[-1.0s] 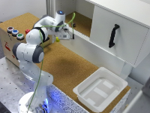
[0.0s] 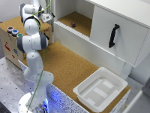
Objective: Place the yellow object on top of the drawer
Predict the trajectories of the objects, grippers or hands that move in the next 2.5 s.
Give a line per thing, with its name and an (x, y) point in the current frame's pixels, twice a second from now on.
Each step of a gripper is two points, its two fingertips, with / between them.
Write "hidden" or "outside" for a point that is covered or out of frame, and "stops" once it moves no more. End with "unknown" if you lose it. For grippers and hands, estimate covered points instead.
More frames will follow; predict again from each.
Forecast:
gripper: (37, 23)/(35, 24) (36, 22)/(33, 23) (38, 17)/(31, 20) (42, 18)/(34, 21) stops

